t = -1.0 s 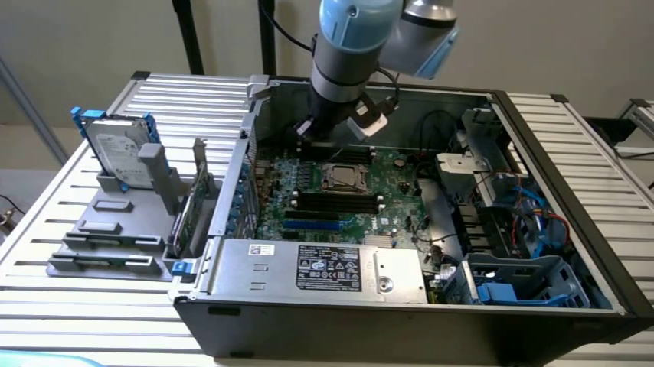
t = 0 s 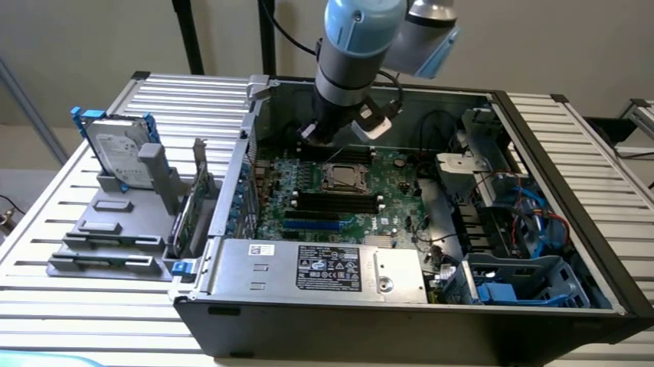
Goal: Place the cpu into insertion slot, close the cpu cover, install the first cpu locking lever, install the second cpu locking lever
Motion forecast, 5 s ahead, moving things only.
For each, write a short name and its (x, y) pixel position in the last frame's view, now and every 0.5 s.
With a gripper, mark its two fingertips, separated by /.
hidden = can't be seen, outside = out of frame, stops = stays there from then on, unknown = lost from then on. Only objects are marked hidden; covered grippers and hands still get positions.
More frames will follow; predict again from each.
gripper: (326, 143)/(326, 143) (326, 144)/(326, 144) (326, 147)/(327, 146) (327, 150)/(327, 150) (327, 153)/(327, 153) (327, 155)/(327, 155) stops

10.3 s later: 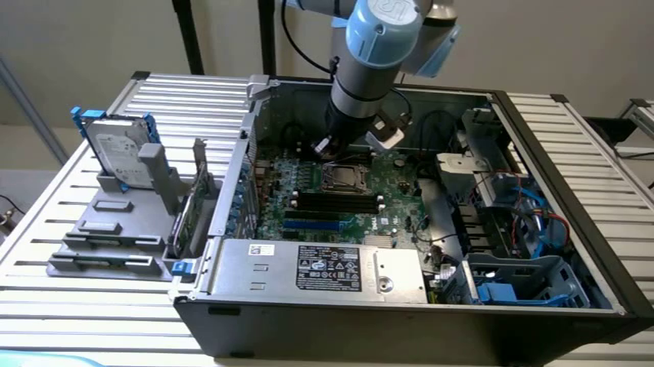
gripper: (334, 160)/(335, 160) (336, 160)/(336, 160) (338, 160)/(338, 160) (340, 160)/(341, 160) (342, 160)/(342, 160) (342, 160)/(342, 160) (344, 160)/(344, 160) stops

